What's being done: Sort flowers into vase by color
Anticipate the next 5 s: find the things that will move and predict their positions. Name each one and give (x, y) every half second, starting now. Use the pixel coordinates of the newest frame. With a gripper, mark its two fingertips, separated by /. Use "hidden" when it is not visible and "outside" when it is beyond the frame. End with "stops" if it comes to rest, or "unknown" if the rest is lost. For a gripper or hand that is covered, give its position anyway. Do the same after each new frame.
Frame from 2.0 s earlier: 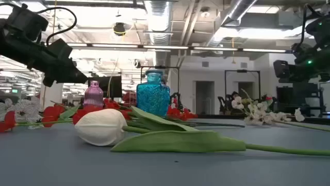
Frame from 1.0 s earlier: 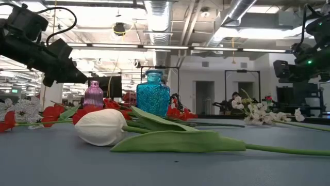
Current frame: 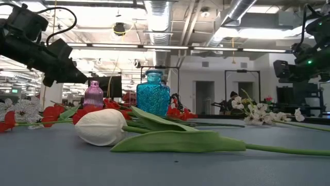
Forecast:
robot's left gripper: (84, 82)/(86, 80) (85, 82)/(87, 80) (86, 82)/(88, 77) (93, 61)/(93, 56) (89, 40)/(89, 37) (91, 21)/(91, 18) (103, 20)/(103, 17) (101, 17)/(101, 15) (99, 13)/(99, 10) (91, 8)/(89, 1) (84, 14)/(78, 1)
robot's right gripper: (279, 82)/(280, 82) (279, 82)/(280, 82) (279, 82)/(280, 82) (267, 75)/(268, 76) (261, 39)/(261, 41) outside outside outside outside (190, 46)/(188, 51) (189, 100)/(184, 103)

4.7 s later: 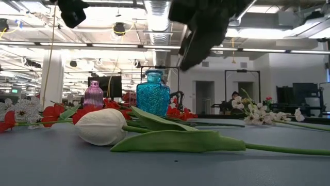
sparse red flower bunch: (103, 117) (103, 117) (108, 113) (113, 107) (117, 104) hidden hidden (149, 10) (145, 12) stops
robot's left gripper: (87, 5)/outside (85, 14)/outside (88, 22)/(81, 9) (92, 23)/(85, 11) (97, 19)/(92, 6) (107, 17)/(105, 5) outside outside outside outside outside
robot's right gripper: (188, 69)/(184, 75) (187, 109)/(183, 110) (186, 132)/(183, 129) (188, 139)/(187, 138) (200, 53)/(200, 54) outside outside outside outside outside outside

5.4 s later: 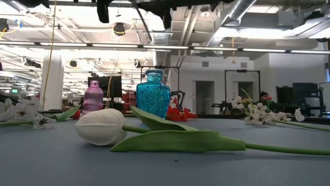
sparse red flower bunch: (140, 13) (127, 24) (113, 35) (100, 45) (103, 49) (106, 52) (108, 54) stops
dense red flower bunch: (174, 114) (174, 114) (174, 114) (174, 114) (174, 114) (174, 114) (174, 114) (174, 114) (174, 114) (178, 111) (197, 97)
robot's left gripper: outside (104, 17)/(104, 17) (101, 33)/(101, 33) (101, 53)/(101, 53) (100, 67)/(101, 66) (94, 66)/(99, 64) (83, 70)/(88, 63) (84, 66)/(88, 57) (88, 66)/(92, 58) (94, 67)/(98, 58) (112, 44)/(113, 31)
robot's right gripper: outside/(136, 5) outside/(147, 11) outside/(147, 11) outside/(148, 11) outside/(149, 14) (162, 2)/(162, 18) (166, 51)/(168, 59) (163, 97)/(167, 99) (165, 110)/(170, 110) (181, 118)/(182, 118) (196, 75)/(196, 75)

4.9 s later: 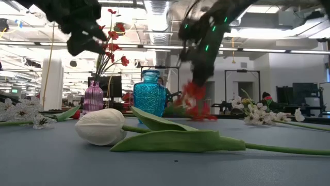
dense red flower bunch: (190, 104) (228, 67) (250, 113) (250, 113) (250, 110) (248, 89) (229, 42) (213, 11) (198, 15) (189, 19) (184, 18)
white blossom sprig: (262, 113) (262, 113) (270, 114) (270, 114) (271, 114) (269, 114) (247, 112) (240, 114) stops
robot's left gripper: (106, 52)/(107, 40) (132, 0)/outside (152, 6)/outside (144, 18)/(143, 6) (143, 22)/(141, 8) (140, 23)/(139, 6) outside outside outside outside outside
robot's right gripper: (193, 91)/(193, 91) (203, 14)/(203, 14) (215, 18)/(215, 20) (208, 85)/(209, 89) (218, 127)/(220, 126) (215, 90)/(216, 90) (204, 15)/(204, 14) outside (177, 7)/(177, 5) (172, 5)/(171, 3) (167, 5)/(166, 3)

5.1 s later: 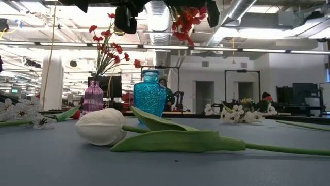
dense red flower bunch: (184, 18) (185, 17) (173, 11) (155, 3) hidden (75, 9) (77, 24) (83, 32) (88, 36) (95, 40) (100, 44)
robot's left gripper: outside outside outside outside outside (83, 18)/(83, 18) (80, 37)/(80, 37) (87, 45)/(87, 45) (91, 48)/(91, 48) (97, 53)/(97, 53) (102, 60)/(102, 60)
robot's right gripper: (167, 4)/(166, 2) (169, 4)/outside (176, 8)/outside (201, 17)/(199, 15) (202, 29)/(200, 29) (200, 28)/(199, 30) (201, 24)/(201, 27) (194, 13)/(195, 18) (194, 12)/(194, 18) stops

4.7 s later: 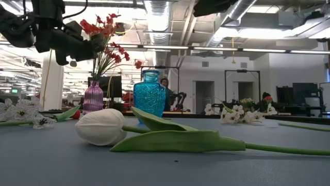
dense red flower bunch: (98, 42) (101, 44) (104, 47) (105, 50) stops
robot's left gripper: (98, 56)/(98, 56) (103, 59)/(103, 58) (101, 65)/(105, 65) (93, 69)/(100, 68) (89, 78)/(94, 75) (71, 79)/(77, 70) (59, 95)/(69, 87) (48, 115)/(60, 110) (45, 127)/(58, 124) (52, 125)/(53, 125) (102, 91)/(102, 91)

